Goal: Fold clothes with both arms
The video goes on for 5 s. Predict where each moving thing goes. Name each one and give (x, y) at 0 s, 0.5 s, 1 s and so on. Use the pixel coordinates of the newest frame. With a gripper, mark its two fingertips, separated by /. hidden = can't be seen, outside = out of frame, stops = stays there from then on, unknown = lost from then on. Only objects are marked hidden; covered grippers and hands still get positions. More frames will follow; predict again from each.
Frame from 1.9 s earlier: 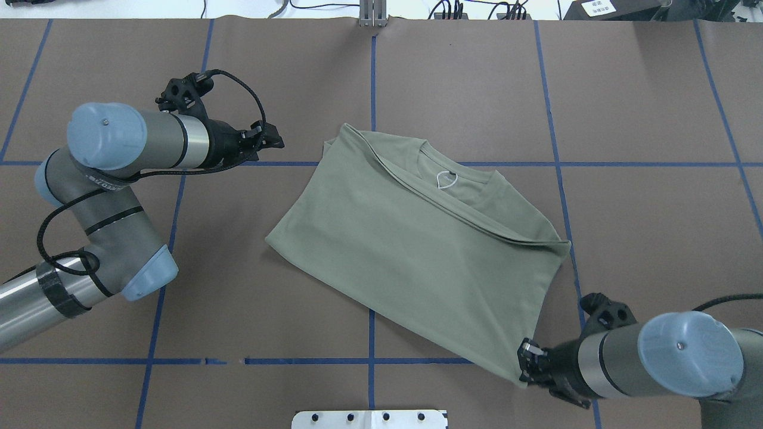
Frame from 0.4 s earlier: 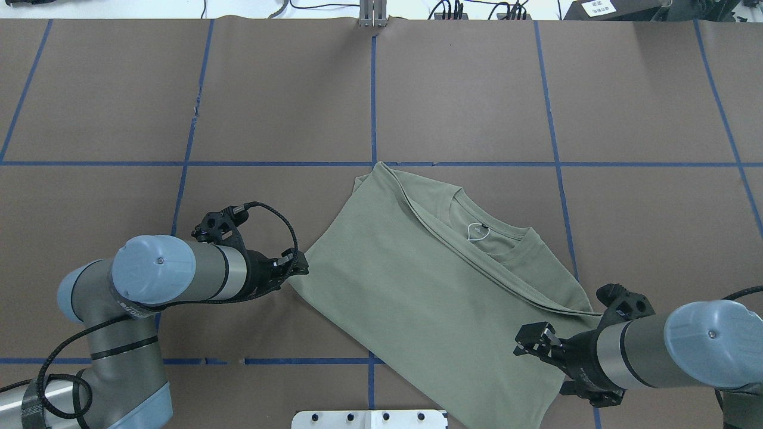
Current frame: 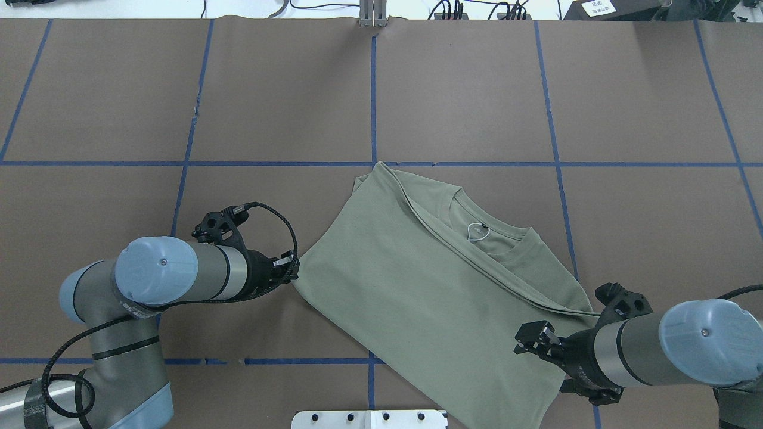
olive green T-shirt: (449, 293) (437, 287) (407, 262) (375, 234) (367, 220) (360, 207) (356, 200) stops
robot's left gripper: (287, 277)/(298, 271) (284, 254)/(285, 254) (270, 178)/(271, 178) (291, 84)/(292, 83) (300, 56)/(310, 50) (258, 89)/(278, 78) (234, 108)/(254, 97) stops
robot's right gripper: (518, 349)/(560, 385) (516, 346)/(558, 381) (508, 331)/(548, 367) (505, 305)/(542, 342) (498, 279)/(534, 317) (442, 239)/(481, 268) (395, 241)/(442, 249) (375, 270)/(420, 262) (388, 286)/(432, 274) (439, 288)/(483, 274) (463, 276)/(508, 262)

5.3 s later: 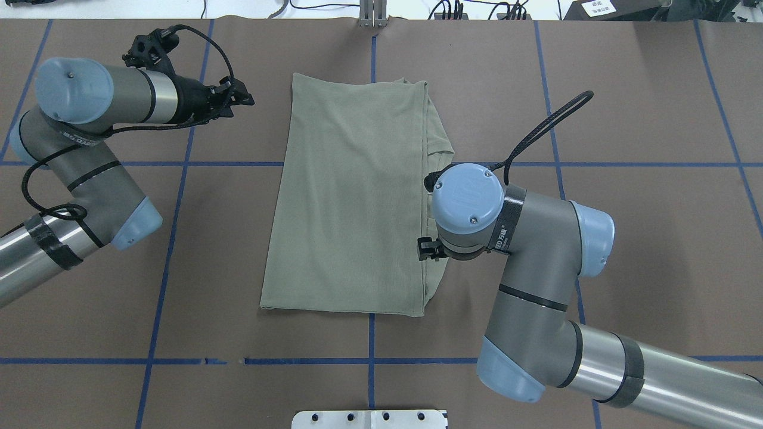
olive green T-shirt: (356, 200) (356, 200) (356, 200) (356, 200) (356, 200) (356, 200) (356, 200) (359, 202) (367, 210) (372, 215) (376, 219)
robot's left gripper: (233, 111)/(252, 100) (233, 112)/(253, 100) (234, 113)/(253, 102) (234, 113)/(254, 102) (234, 113)/(254, 103) (234, 113)/(254, 103) (234, 113)/(254, 103) (235, 113)/(254, 102) (249, 135)/(267, 120) (251, 201)/(268, 184) (264, 283)/(287, 262)
robot's right gripper: (439, 257)/(485, 249) (405, 273)/(447, 293) (406, 287)/(439, 316) (405, 283)/(430, 310) (407, 279)/(432, 305) (409, 281)/(429, 302) (416, 293)/(418, 295) (418, 295)/(419, 296) (439, 303)/(440, 305) (454, 308)/(456, 309) (456, 310)/(457, 312)

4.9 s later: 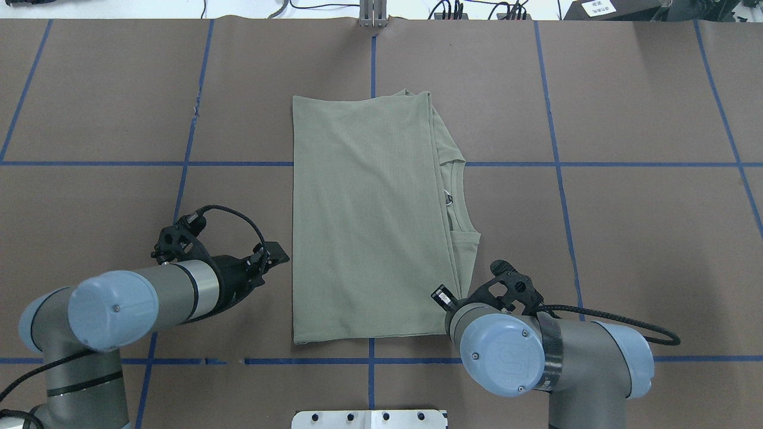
olive green T-shirt: (376, 219) (376, 219) (376, 219) (376, 219) (376, 219) (376, 219) (376, 223) (377, 238) (378, 243) (377, 228) (376, 213)
robot's left gripper: (262, 275)/(285, 254) (275, 324)/(298, 306) (281, 343)/(302, 328) (286, 343)/(304, 331) (290, 346)/(307, 335) (300, 344)/(306, 339) (303, 338)/(304, 338) (313, 363)/(313, 363) (318, 378)/(319, 378) (305, 307)/(305, 307) (286, 233)/(287, 232)
robot's right gripper: (456, 310)/(457, 312) (454, 310)/(455, 312) (453, 310)/(454, 312) (455, 310)/(456, 312) (454, 310)/(456, 312) (453, 310)/(454, 311) (452, 310)/(453, 311) (446, 326)/(447, 328) (455, 335)/(456, 337) (463, 279)/(464, 280) (454, 215)/(456, 217)

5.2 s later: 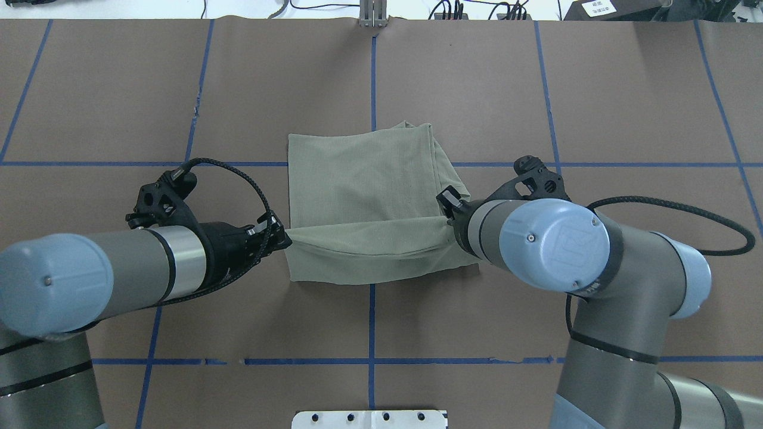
olive green T-shirt: (376, 206) (374, 202) (373, 197) (372, 193) (372, 189) stops
robot's left gripper: (289, 213)/(289, 213) (284, 178)/(285, 178) (281, 151)/(282, 150) (285, 136)/(285, 135) (278, 116)/(280, 114) (239, 85)/(258, 76) (222, 82)/(243, 76) (131, 65)/(152, 67) (3, 53)/(25, 61) outside outside
robot's right gripper: (454, 199)/(455, 201) (437, 171)/(438, 172) (428, 158)/(430, 159) (427, 150)/(428, 152) (430, 133)/(436, 140) (450, 95)/(478, 118) (474, 89)/(509, 109) (575, 88)/(615, 99) (691, 97)/(730, 100) outside outside

